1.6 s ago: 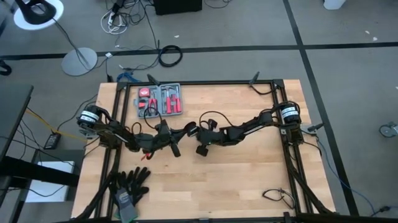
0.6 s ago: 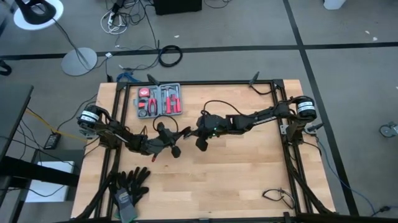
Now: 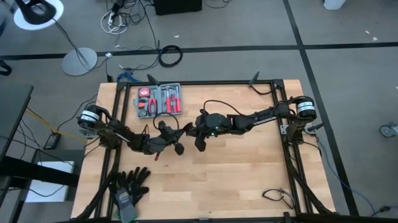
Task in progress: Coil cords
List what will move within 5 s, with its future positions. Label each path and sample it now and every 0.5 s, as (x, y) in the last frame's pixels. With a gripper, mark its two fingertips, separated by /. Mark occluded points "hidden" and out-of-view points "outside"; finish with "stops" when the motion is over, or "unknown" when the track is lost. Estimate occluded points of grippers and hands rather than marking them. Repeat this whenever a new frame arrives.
black spool of thin wire: (192, 129) (193, 129) (194, 128) (195, 129) (195, 133) (194, 137) (193, 138) (193, 138) (195, 135) (197, 133) (199, 134)
robot's left gripper: (185, 130)/(185, 130) (189, 129)/(189, 129) (190, 129)/(190, 129) (191, 130)/(191, 130) (191, 135)/(191, 135) (189, 138)/(189, 138) (188, 139)/(188, 139) (187, 139)/(187, 139) (192, 139)/(192, 139) (194, 138)/(194, 138) (194, 136)/(194, 136)
robot's right gripper: (187, 134)/(187, 134) (189, 137)/(189, 136) (190, 142)/(191, 142) (200, 136)/(200, 136) (203, 130)/(204, 130) (203, 132)/(204, 131) (201, 131)/(201, 131) (224, 129)/(224, 129) (240, 116)/(240, 115) (233, 125)/(233, 125) (230, 124)/(230, 124)

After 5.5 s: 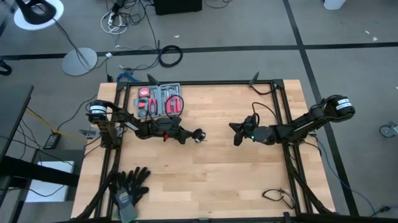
black spool of thin wire: (200, 136) (199, 137) (197, 137) (197, 138) (196, 138) (196, 138) (185, 132) stops
robot's left gripper: (194, 136)/(194, 136) (193, 135)/(194, 135) (191, 129)/(192, 129) (182, 124)/(182, 125) (179, 131)/(179, 131) (176, 132)/(176, 132) (175, 132)/(175, 132) (175, 133)/(175, 133) (187, 132)/(187, 132) (206, 127)/(206, 127) (184, 118)/(184, 118)
robot's right gripper: (229, 124)/(229, 124) (229, 124)/(229, 124) (229, 125)/(229, 125) (217, 132)/(217, 132) (200, 135)/(200, 135) (195, 135)/(195, 135) (196, 127)/(196, 127) (213, 134)/(213, 134) (220, 135)/(220, 135) stops

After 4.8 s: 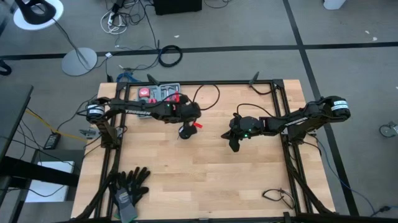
black spool of thin wire: (185, 132) (186, 132) (190, 133) (200, 135) (202, 135) stops
robot's left gripper: (194, 115)/(194, 115) (176, 123)/(176, 123) (184, 133)/(184, 133) (188, 134)/(188, 134) (196, 138)/(196, 138) (192, 138)/(192, 138) (197, 131)/(197, 131) (201, 126)/(202, 132) (200, 121)/(203, 136) (203, 116)/(207, 130) (202, 113)/(209, 125)

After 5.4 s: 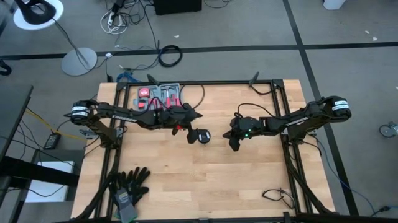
robot's right gripper: (223, 136)/(223, 136) (221, 135)/(221, 135) (221, 136)/(221, 136) (221, 136)/(221, 136) (218, 139)/(218, 138) (211, 148)/(211, 147) (209, 146)/(209, 145) (209, 147)/(210, 142) stops

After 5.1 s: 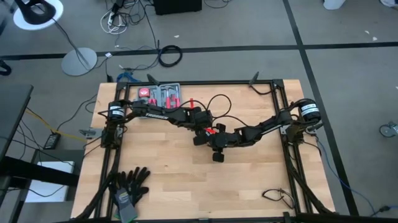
robot's right gripper: (208, 145)/(208, 142) (208, 144)/(208, 143) (216, 144)/(216, 144) (241, 149)/(241, 149) (282, 144)/(282, 144) (246, 139)/(246, 139) (219, 139)/(220, 138) (209, 140)/(210, 135) (208, 142)/(209, 137) (209, 141)/(210, 137) (218, 145)/(218, 145)

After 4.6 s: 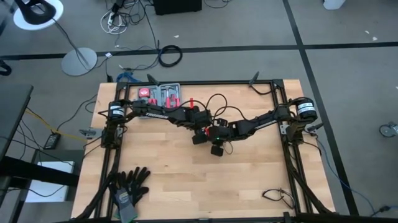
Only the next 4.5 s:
robot's right gripper: (210, 140)/(211, 137) (222, 147)/(222, 147) (258, 156)/(258, 156) (262, 140)/(262, 140) (229, 142)/(230, 140) (212, 143)/(214, 138) (207, 146)/(209, 140) (216, 150)/(216, 150) (237, 158)/(237, 158) (259, 159)/(259, 159)

